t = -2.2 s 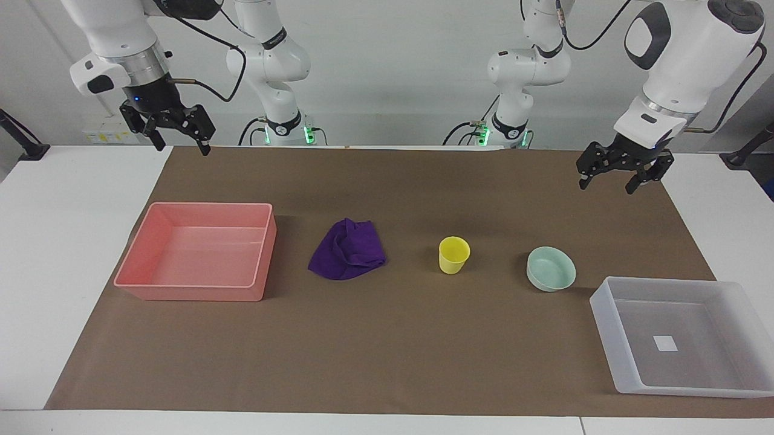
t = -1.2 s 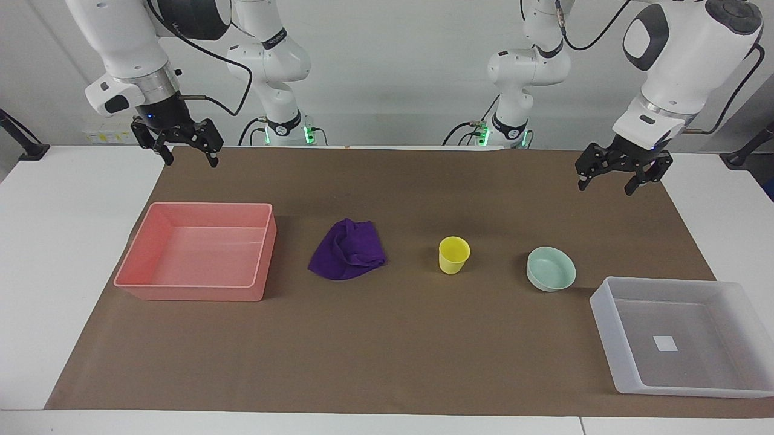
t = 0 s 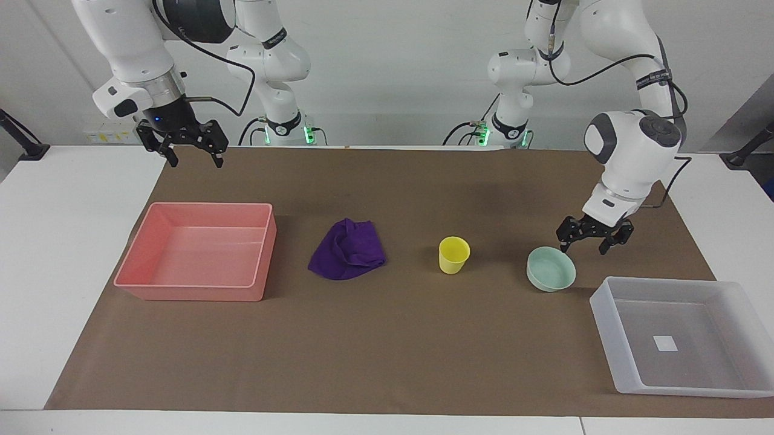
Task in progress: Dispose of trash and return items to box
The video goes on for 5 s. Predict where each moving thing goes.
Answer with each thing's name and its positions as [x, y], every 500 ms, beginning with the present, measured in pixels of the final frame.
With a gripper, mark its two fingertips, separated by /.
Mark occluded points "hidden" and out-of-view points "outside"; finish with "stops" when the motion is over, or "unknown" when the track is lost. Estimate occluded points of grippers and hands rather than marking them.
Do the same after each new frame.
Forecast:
purple cloth: [347, 251] [347, 251] [347, 251] [347, 251] [347, 251] [347, 252] [346, 253] [344, 254] [337, 252] [334, 226] [308, 203]
pale green bowl: [550, 268] [550, 268] [552, 269] [562, 266] [595, 267] [650, 293] [686, 325] [687, 339] [685, 345] stops
robot's left gripper: [564, 252]/[600, 253] [555, 271]/[588, 272] [565, 275]/[575, 276] [579, 271]/[581, 271] [614, 267]/[616, 267] [671, 292]/[673, 292] [706, 330]/[707, 330] [701, 336]/[702, 335] [702, 343]/[705, 342] [709, 336]/[725, 331] [665, 299]/[689, 297]
robot's right gripper: [177, 164]/[219, 165] [232, 200]/[273, 198] [289, 236]/[326, 232] [326, 257]/[359, 250] [332, 259]/[363, 252] [338, 261]/[357, 256] [350, 258]/[351, 258] [350, 251]/[351, 251] [345, 227]/[346, 227] [333, 202]/[334, 202] [296, 171]/[297, 171]

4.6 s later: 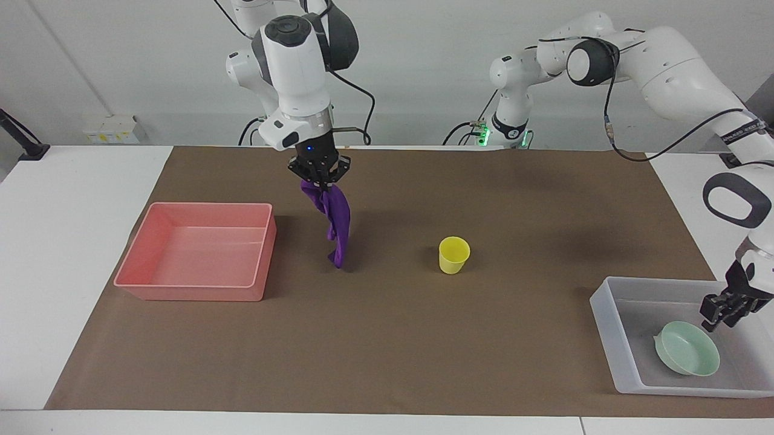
purple cloth: [334, 217] [298, 197] [251, 181] [217, 175] [191, 189] [189, 219] [201, 240] [210, 248] [218, 255] stops
yellow cup: [453, 255] [453, 255] [453, 255] [453, 255] [454, 255] [457, 259] [497, 265] [592, 284] [674, 306] [701, 329] [698, 337]
robot's left gripper: [709, 328]/[728, 324] [639, 286]/[664, 285] [542, 270]/[567, 271] [473, 256]/[497, 257] [457, 257]/[479, 259] [464, 264]/[466, 264] [506, 268]/[508, 268] [605, 285]/[606, 285] [694, 304]/[695, 303] [724, 331]/[725, 331] [711, 336]/[713, 335]
robot's right gripper: [325, 193]/[326, 193] [283, 163]/[284, 163] [225, 140]/[226, 140] [184, 132]/[185, 132] [153, 148]/[155, 148] [157, 181]/[158, 181] [171, 208]/[172, 207] [190, 226]/[191, 226] [203, 240]/[208, 240] [197, 243]/[219, 244] [182, 227]/[219, 227]

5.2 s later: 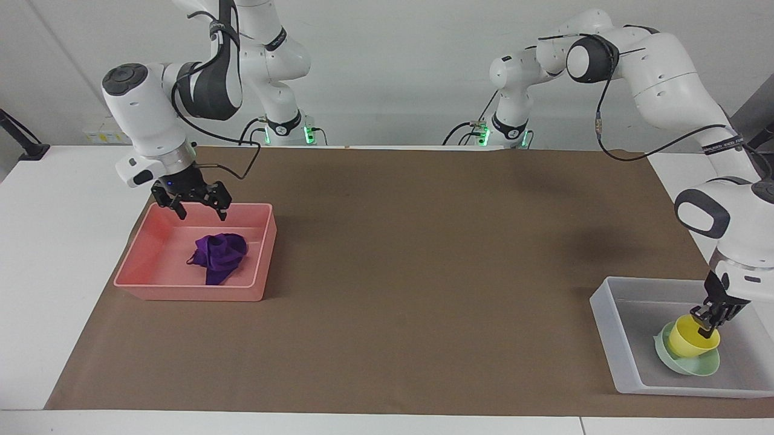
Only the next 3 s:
robot's left gripper: [706, 336]/[708, 335] [703, 338]/[720, 331] [686, 310]/[727, 305] [605, 252]/[649, 254] [593, 205]/[636, 208] [591, 197]/[634, 199] [595, 197]/[637, 198]
robot's right gripper: [185, 216]/[223, 217] [170, 183]/[210, 184] [144, 155]/[185, 158] [133, 149]/[175, 153] [139, 146]/[184, 148] stops

